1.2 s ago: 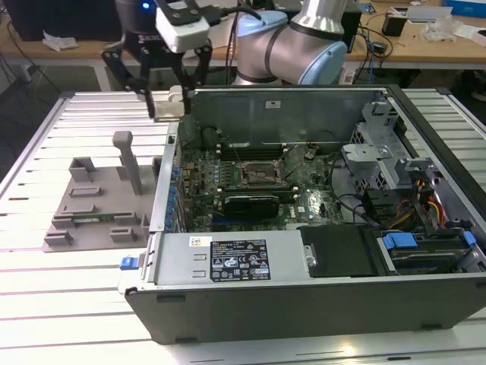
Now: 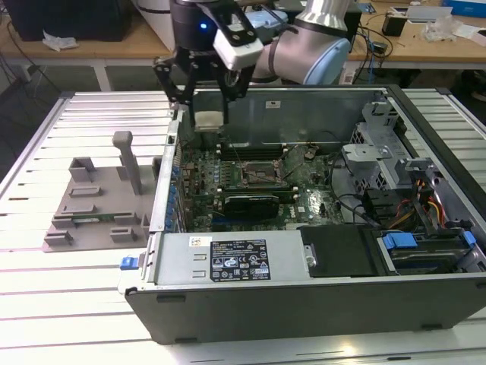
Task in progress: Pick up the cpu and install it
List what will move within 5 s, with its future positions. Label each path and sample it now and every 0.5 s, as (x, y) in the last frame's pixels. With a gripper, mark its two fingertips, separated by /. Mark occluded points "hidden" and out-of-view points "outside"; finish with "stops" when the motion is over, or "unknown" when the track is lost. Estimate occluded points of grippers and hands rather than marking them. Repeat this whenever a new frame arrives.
silver square CPU: (209, 120) (221, 122) (233, 125) (246, 127) (258, 129) (263, 131) (264, 134) (265, 136) (265, 138) stops
black two-finger gripper: (193, 125)/(226, 122) (206, 128)/(238, 125) (219, 130)/(249, 127) (232, 132)/(260, 130) (245, 134)/(272, 132) (250, 137)/(277, 134) (251, 139)/(278, 137) (252, 141)/(278, 139) (252, 143)/(279, 141) stops

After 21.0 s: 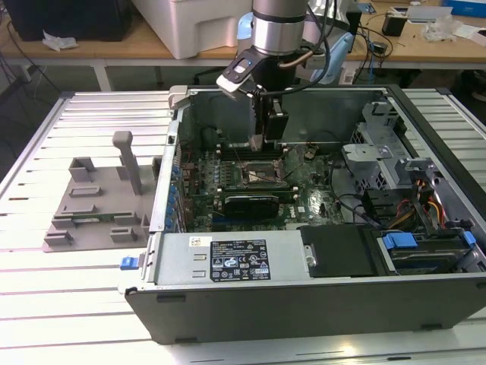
silver square CPU: (259, 141) (260, 146) (260, 150) (260, 153) (260, 156) (259, 160) (259, 163) (257, 166) (257, 168) stops
black two-finger gripper: (262, 134)/(266, 151) (263, 138)/(267, 156) (263, 143)/(267, 160) (263, 146)/(267, 163) (263, 148)/(267, 165) (262, 152)/(266, 168) (262, 156)/(266, 172) (260, 159)/(264, 175) (260, 160)/(264, 176) stops

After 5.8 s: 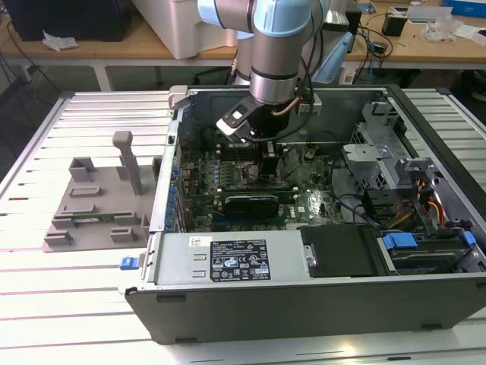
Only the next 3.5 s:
black two-finger gripper: (260, 163)/(264, 181) (260, 165)/(263, 178) (261, 166)/(263, 175) (262, 168)/(263, 172) (259, 168)/(259, 171) (258, 169)/(258, 172) (260, 170)/(260, 173) (264, 170)/(264, 173)

